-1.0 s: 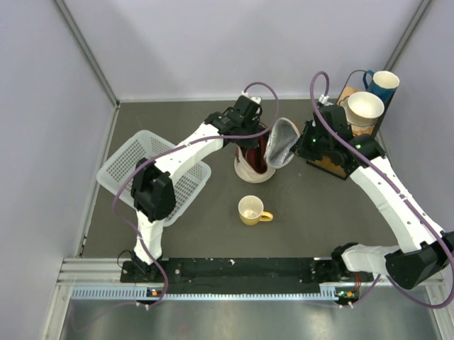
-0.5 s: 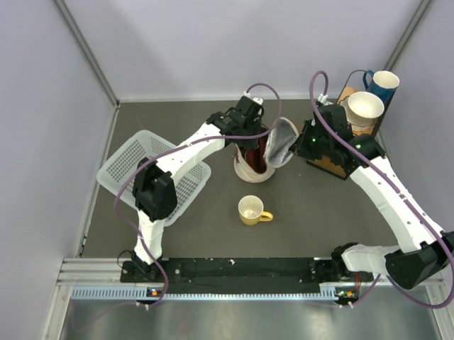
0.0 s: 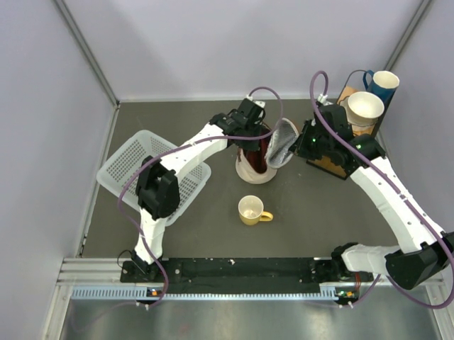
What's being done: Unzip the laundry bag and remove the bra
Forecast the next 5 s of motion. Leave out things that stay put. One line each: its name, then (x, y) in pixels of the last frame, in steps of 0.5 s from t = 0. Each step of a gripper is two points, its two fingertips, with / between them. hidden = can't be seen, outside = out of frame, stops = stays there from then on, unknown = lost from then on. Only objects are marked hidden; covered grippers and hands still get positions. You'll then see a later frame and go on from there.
cream laundry bag with silver lining: (265, 153) (262, 146) (263, 146) (258, 146) (250, 146) (250, 145) (252, 145) (253, 148) stops
dark red bra: (256, 152) (257, 141) (247, 123) (181, 118) (153, 152) (160, 183) (156, 188) stops
pink bra with black straps: hidden hidden hidden (247, 150) (238, 149) (237, 148) (238, 149) (240, 152) (240, 154) (240, 155) (241, 146)
robot's left gripper: (255, 149)/(255, 149) (260, 128)/(260, 128) (230, 106)/(230, 106) (155, 110)/(155, 110) (135, 140)/(135, 140) (139, 155)/(163, 144) (221, 145)/(237, 144) (245, 140)/(256, 140) (241, 152)/(252, 151) (242, 161)/(250, 161) (250, 148)/(250, 148)
robot's right gripper: (291, 149)/(291, 149) (292, 150)/(292, 150) (292, 150)/(292, 150) (286, 152)/(287, 152) (279, 148)/(280, 149) (281, 148)/(281, 148) (283, 150)/(284, 150) (284, 151)/(284, 152) (289, 152)/(289, 152) stops

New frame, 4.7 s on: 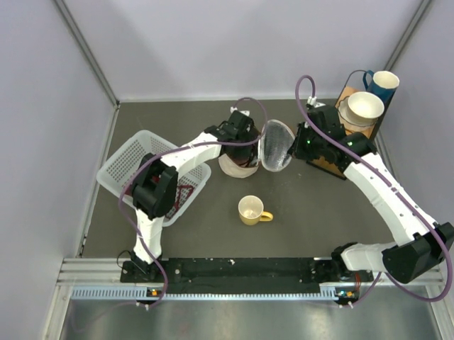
cream laundry bag with silver lining: (255, 149) (255, 149) (255, 149) (254, 149) (252, 150) (251, 151) (251, 151) (249, 153) (254, 138) (256, 125) (259, 124)
pink bra with black straps: (240, 154) (241, 140) (227, 116) (194, 96) (125, 123) (135, 142) (153, 158) (165, 172) (169, 174) stops
robot's left gripper: (248, 156)/(248, 156) (249, 129)/(249, 129) (225, 86)/(225, 86) (158, 51)/(158, 51) (102, 58)/(102, 58) (118, 74)/(118, 74) (128, 107)/(128, 107) (147, 135)/(147, 135) (138, 146)/(162, 137) (142, 143)/(167, 136) (147, 144)/(171, 138)
robot's right gripper: (290, 152)/(290, 152) (291, 152)/(291, 152) (291, 152)/(291, 152) (291, 153)/(291, 153) (288, 153)/(289, 153) (287, 154)/(287, 154) (286, 155)/(286, 155) (286, 157)/(286, 157) (288, 150)/(288, 150) (288, 126)/(288, 126) (275, 112)/(300, 118)

